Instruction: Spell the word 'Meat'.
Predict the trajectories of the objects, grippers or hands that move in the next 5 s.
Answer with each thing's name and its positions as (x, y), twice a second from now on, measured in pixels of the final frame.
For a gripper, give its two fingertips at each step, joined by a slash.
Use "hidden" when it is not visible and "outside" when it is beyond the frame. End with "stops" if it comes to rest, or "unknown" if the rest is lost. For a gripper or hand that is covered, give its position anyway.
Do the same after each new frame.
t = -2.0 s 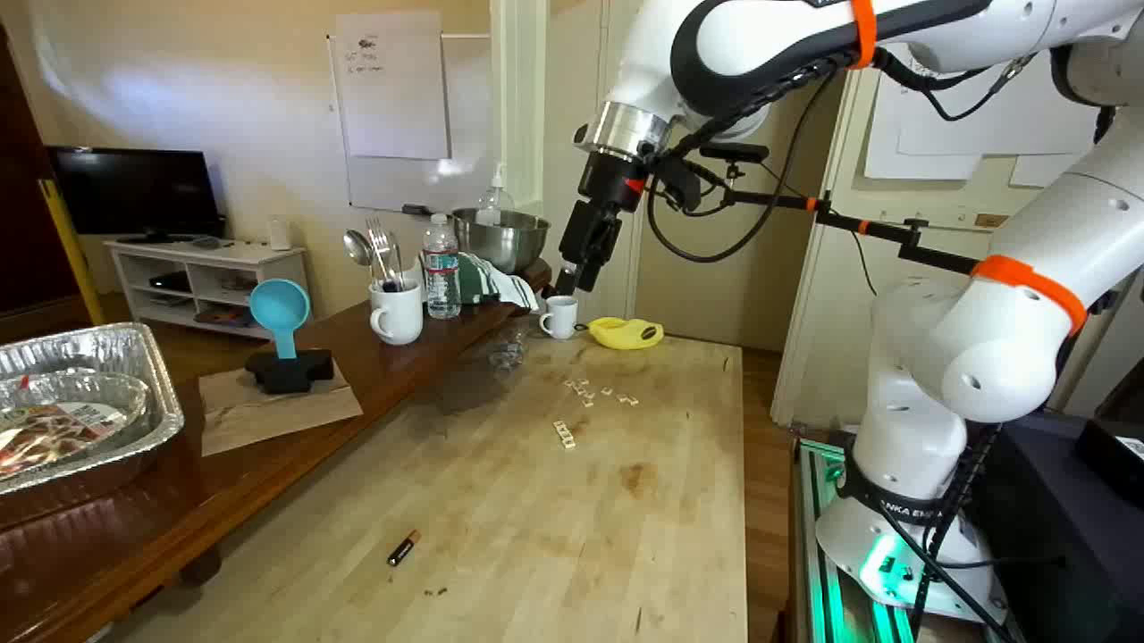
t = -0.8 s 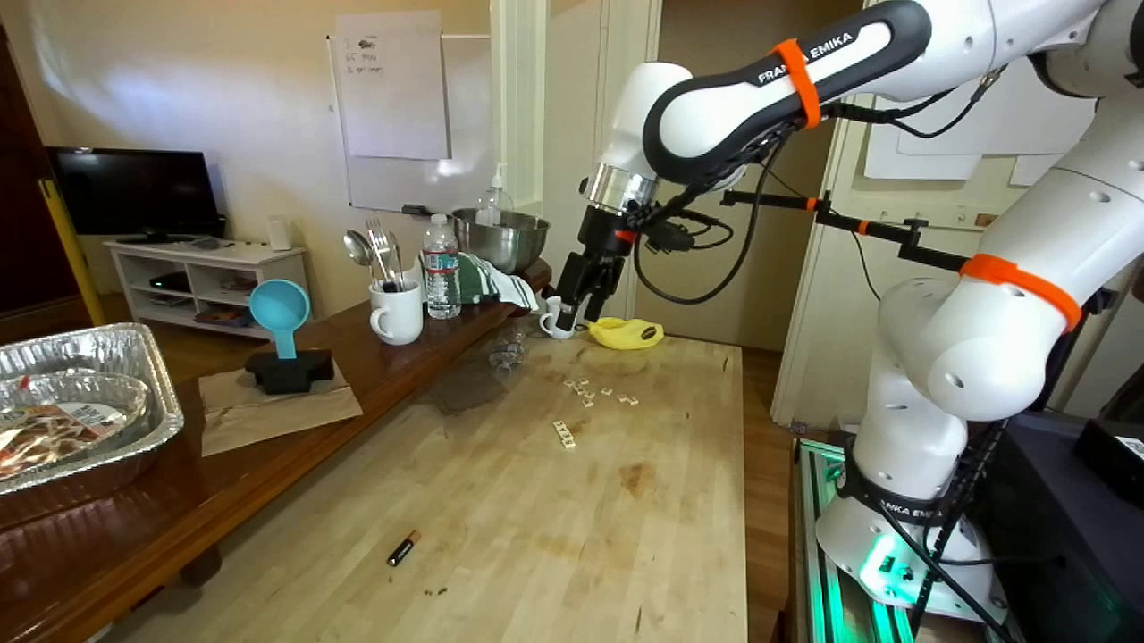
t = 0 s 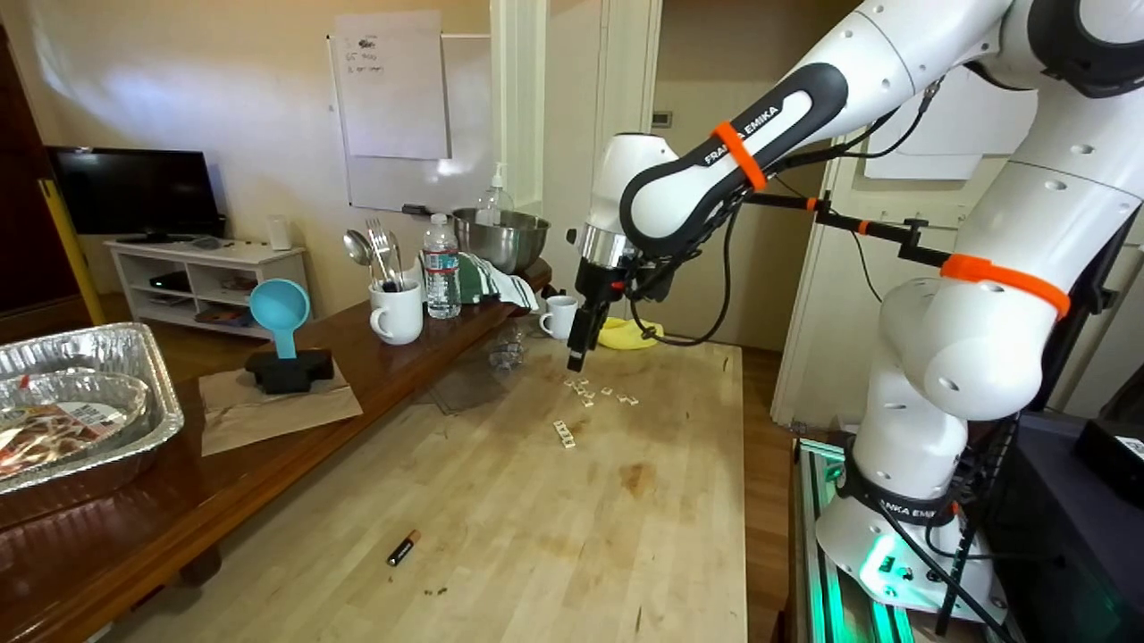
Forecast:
white letter tile: (558, 423) (558, 423) (558, 423) (558, 423) (558, 423) (558, 423) (558, 423) (561, 421) (568, 416) (575, 411) (581, 405)
gripper: (588, 349)/(576, 370) (587, 348)/(575, 369) (580, 366)/(588, 392) (565, 376)/(572, 393) (564, 395)/(565, 396) (566, 407)/(567, 408) (565, 417)/(565, 417) (559, 420)/(559, 420) (559, 418)/(560, 418) (571, 408)/(571, 408) (582, 399)/(582, 399)

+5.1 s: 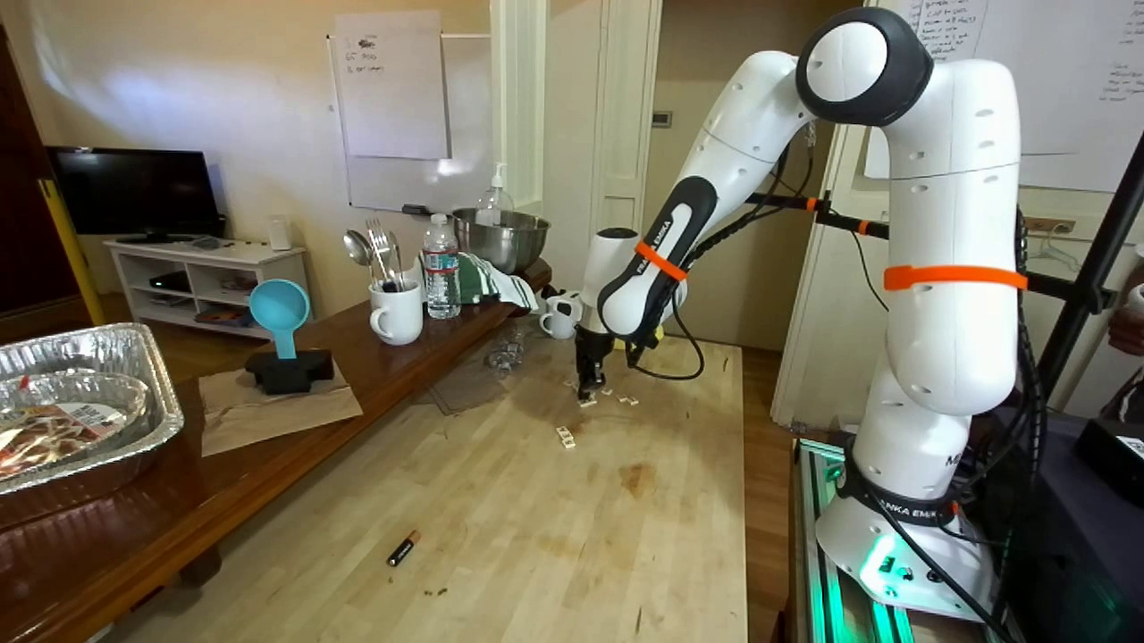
white letter tile: (633, 400) (633, 400) (633, 400) (633, 400) (633, 400) (633, 400) (632, 401) (626, 406) (616, 411) stops
gripper: (583, 397)/(583, 397) (588, 380)/(588, 380) (610, 372)/(610, 372) (628, 382)/(628, 382) (639, 388)/(639, 388) (637, 393)/(637, 393) (636, 398)/(636, 399) (628, 403)/(628, 403) (616, 408)/(616, 409) (598, 407)/(598, 407) (597, 397)/(597, 397)

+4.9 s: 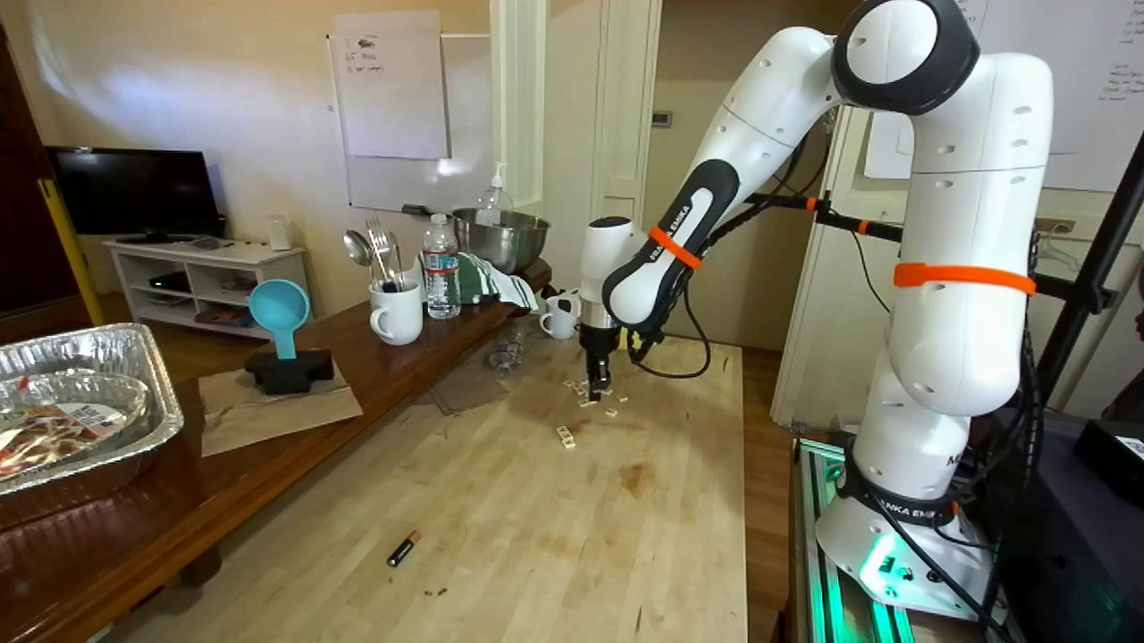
white letter tile: (611, 413) (611, 413) (611, 413) (611, 413) (609, 413) (605, 414) (596, 415) (585, 418) (575, 419) stops
gripper: (594, 399)/(594, 399) (614, 397)/(614, 397) (619, 398)/(619, 398) (617, 403)/(617, 403) (615, 409)/(615, 409) (611, 410)/(611, 410) (600, 411)/(600, 411) (589, 412)/(589, 412) (577, 414)/(577, 414) (570, 417)/(570, 417) (569, 418)/(569, 418)

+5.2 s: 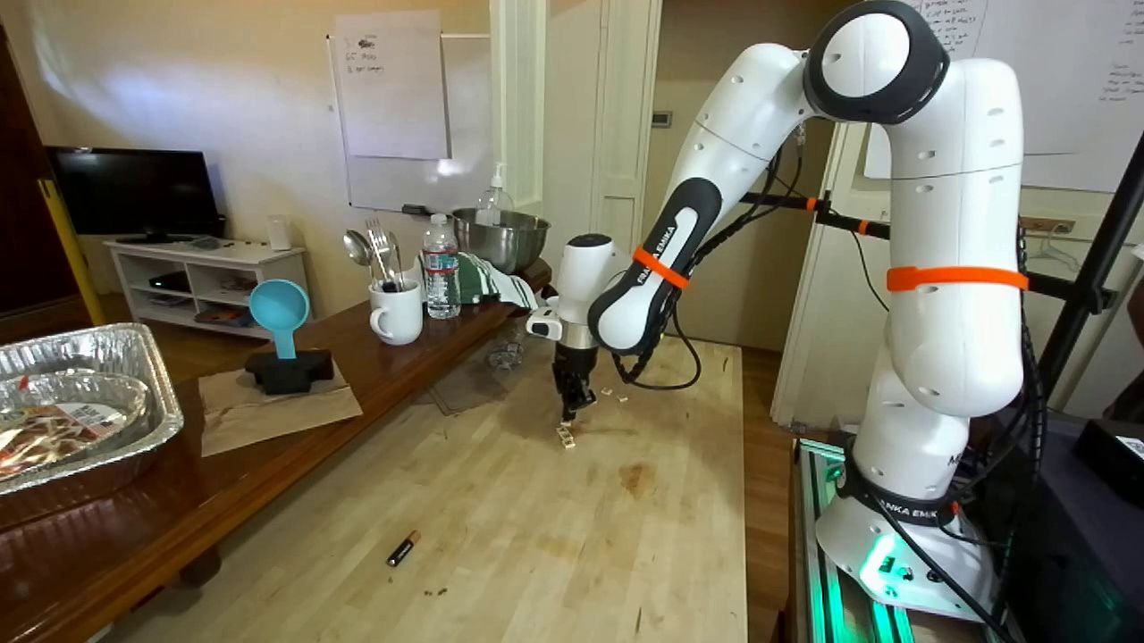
white letter tile: (567, 423) (563, 424) (560, 426) (559, 428) (558, 429) (558, 430) (558, 430) (557, 432) (554, 435) stops
gripper: (568, 418)/(568, 418) (565, 419)/(565, 419) (562, 421)/(562, 421) (561, 422)/(561, 422) (559, 424)/(559, 424) (558, 425)/(559, 425) (558, 425)/(559, 425) (558, 425)/(559, 425) (555, 430)/(555, 430) stops

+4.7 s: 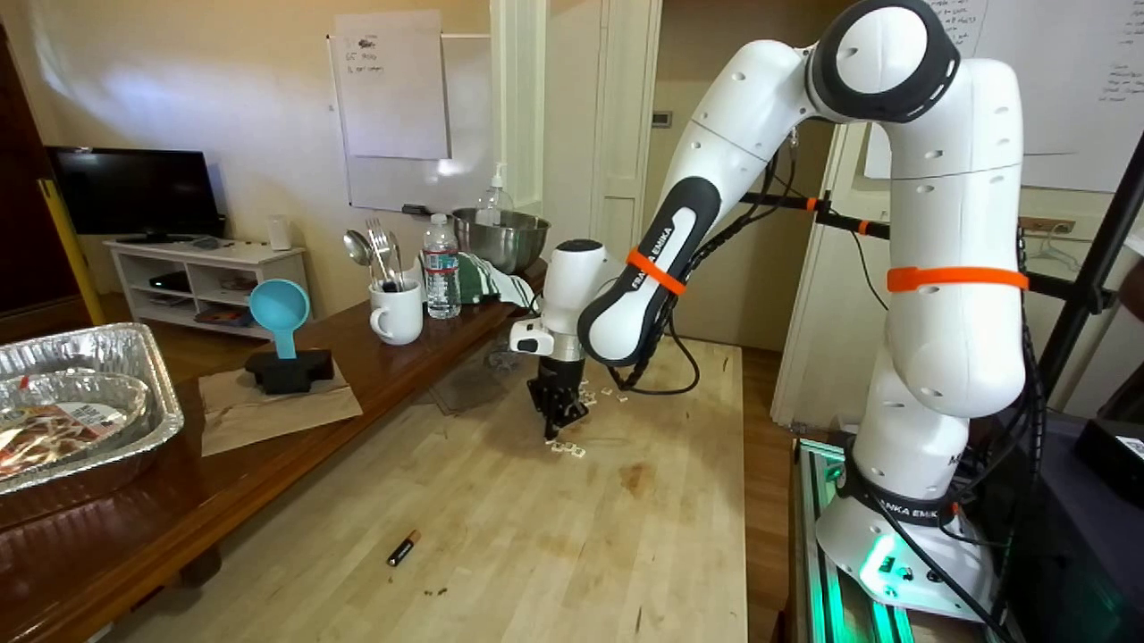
gripper: (551, 436)/(551, 436) (553, 432)/(553, 432) (566, 439)/(566, 439) (574, 446)/(574, 446) (575, 446)/(575, 446) (575, 446)/(575, 446) (571, 443)/(571, 443) (571, 432)/(572, 432) (574, 437)/(574, 437) stops

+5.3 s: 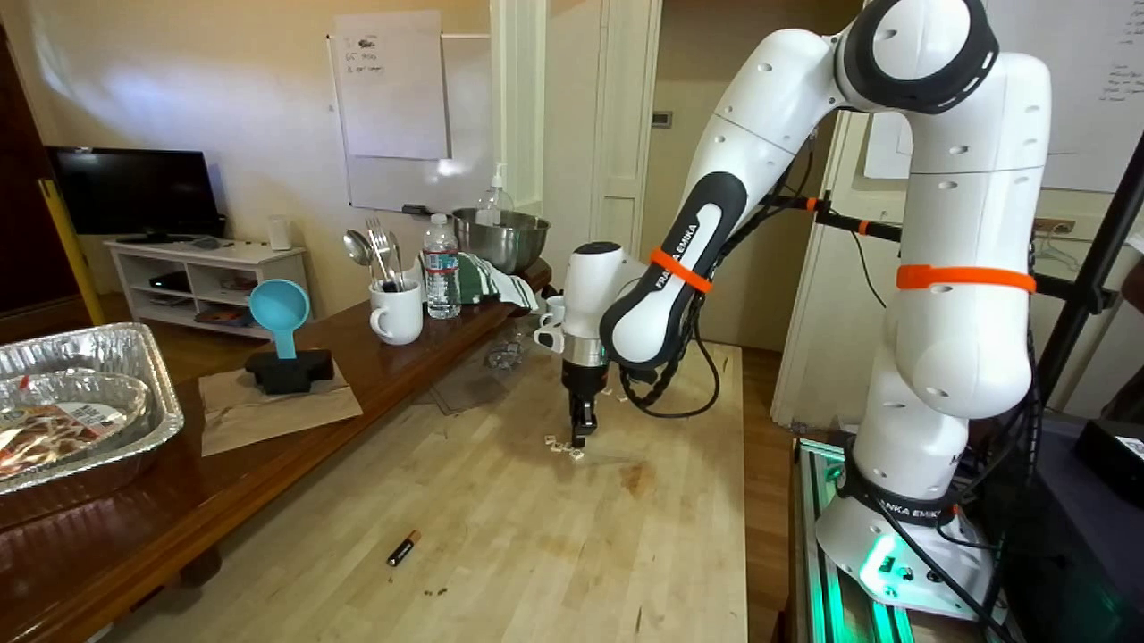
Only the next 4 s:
gripper: (577, 444)/(578, 445) (577, 447)/(577, 447) (577, 441)/(577, 441) (573, 426)/(573, 426) (566, 427)/(566, 427) (555, 430)/(555, 431) stops

